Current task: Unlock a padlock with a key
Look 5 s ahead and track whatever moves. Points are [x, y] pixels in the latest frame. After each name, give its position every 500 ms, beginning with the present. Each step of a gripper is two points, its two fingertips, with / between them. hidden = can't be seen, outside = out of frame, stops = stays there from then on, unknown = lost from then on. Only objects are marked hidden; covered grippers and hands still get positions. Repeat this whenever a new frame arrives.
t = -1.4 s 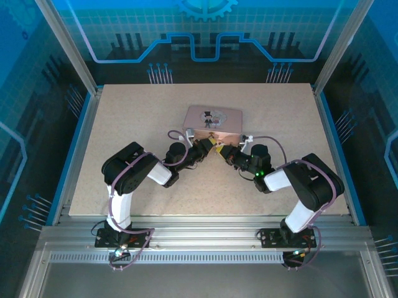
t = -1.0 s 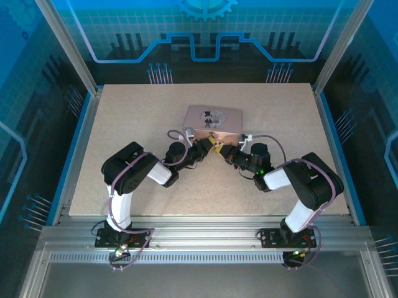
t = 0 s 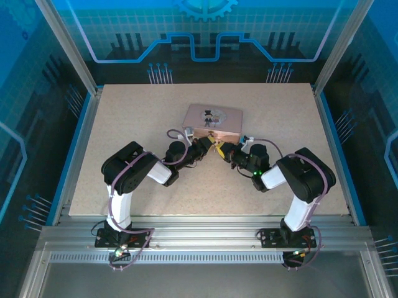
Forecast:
robot's right gripper: [219, 145]/[219, 145] [217, 145]/[217, 145] [212, 138]/[212, 139] [221, 143]/[223, 147] [224, 155]/[230, 155] [213, 148]/[219, 146] [212, 150]/[217, 147] [213, 152]/[220, 149] [212, 154]/[220, 150] [212, 153]/[218, 149] [214, 151]/[214, 151]

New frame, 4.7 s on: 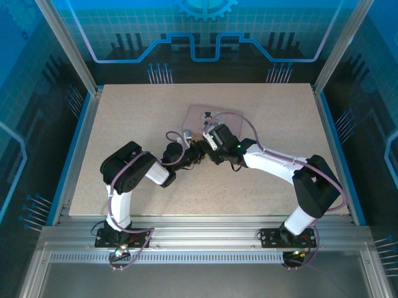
robot's left gripper: [211, 142]/[212, 141] [209, 147]/[210, 145] [200, 156]/[203, 152] [190, 154]/[193, 149] [188, 156]/[191, 150] [186, 156]/[189, 151] [182, 155]/[185, 149] [174, 148]/[179, 143] [152, 149]/[165, 144] [149, 164]/[162, 159] [148, 160]/[168, 154]
robot's right gripper: [213, 151]/[217, 149] [212, 155]/[213, 155] [211, 161]/[211, 161] [214, 161]/[214, 161] [212, 156]/[212, 155] [205, 151]/[205, 151] [197, 147]/[198, 147] [201, 159]/[201, 159] [199, 174]/[199, 174] [192, 181]/[195, 178] [211, 152]/[230, 142]

